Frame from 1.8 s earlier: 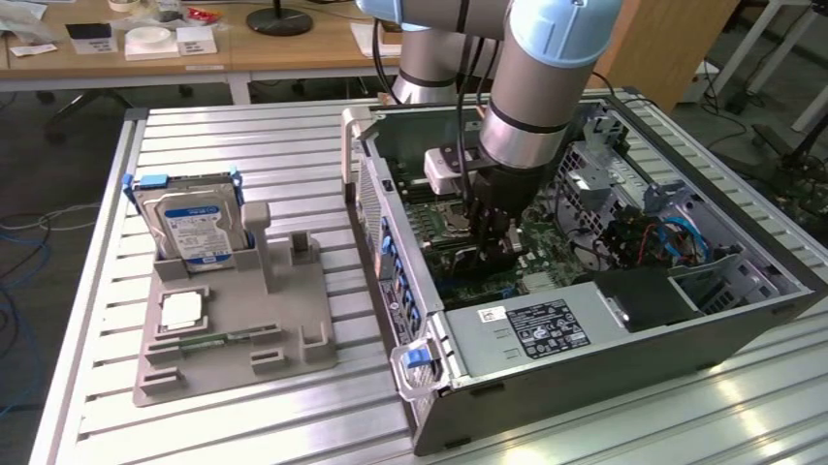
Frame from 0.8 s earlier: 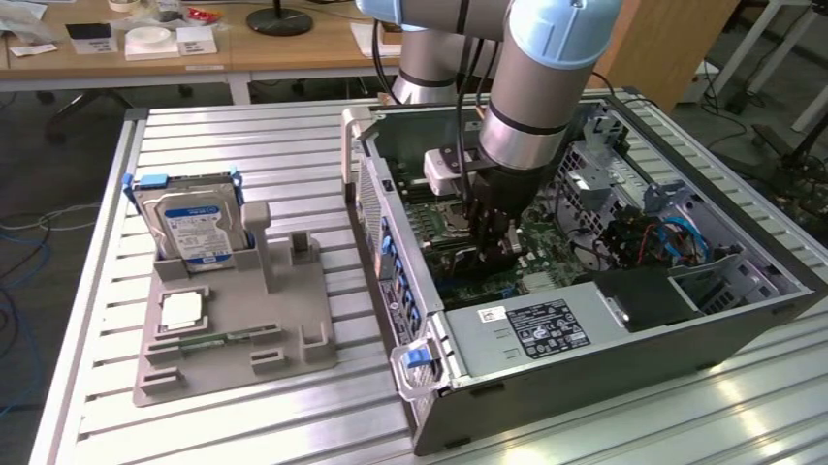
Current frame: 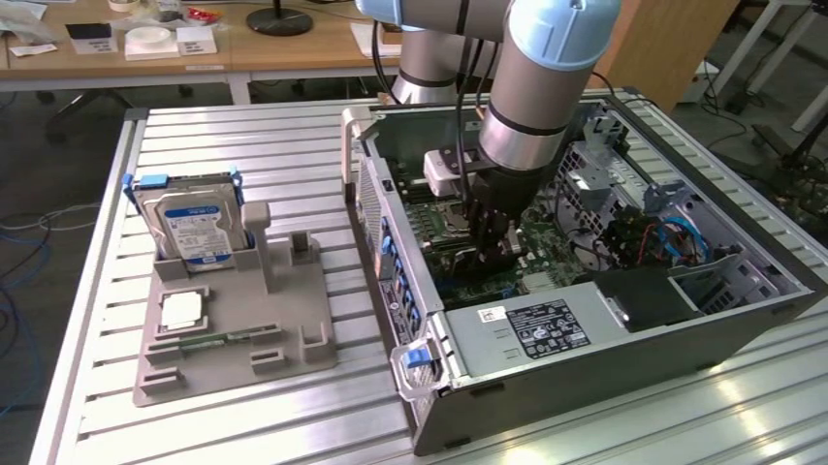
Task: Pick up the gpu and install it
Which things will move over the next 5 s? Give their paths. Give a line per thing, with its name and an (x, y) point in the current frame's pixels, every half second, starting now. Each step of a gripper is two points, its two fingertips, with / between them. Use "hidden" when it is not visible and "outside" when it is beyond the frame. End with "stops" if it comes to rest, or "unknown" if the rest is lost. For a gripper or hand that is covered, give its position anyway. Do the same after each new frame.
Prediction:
gripper: (471, 255)/(476, 265) (471, 255)/(476, 265) (471, 255)/(476, 265) (471, 255)/(476, 265) (471, 254)/(476, 266) (468, 247)/(480, 272) (467, 245)/(481, 274) (468, 243)/(482, 272) (469, 239)/(483, 268) (471, 234)/(485, 263) (472, 230)/(486, 259)

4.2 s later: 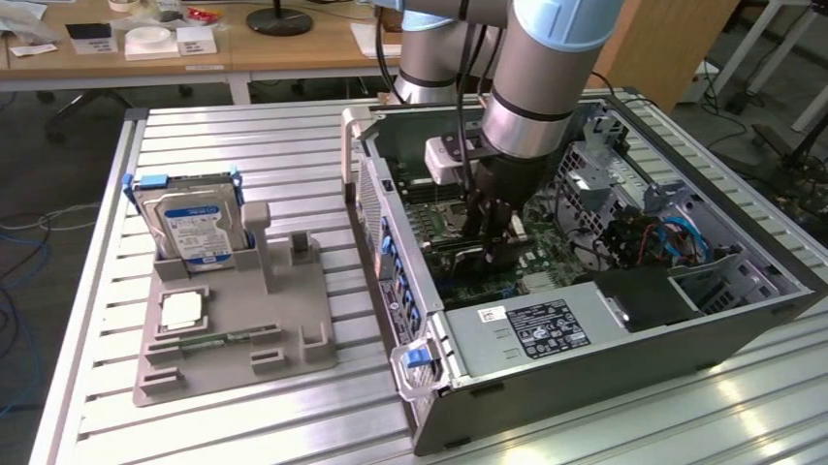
gripper: (470, 237)/(484, 266) (471, 232)/(486, 261) (472, 228)/(487, 258) (473, 226)/(488, 255) (474, 223)/(489, 253) (474, 223)/(489, 253) (474, 223)/(489, 253) (474, 223)/(489, 252) (476, 216)/(491, 245) (477, 211)/(493, 241) (478, 208)/(494, 238)

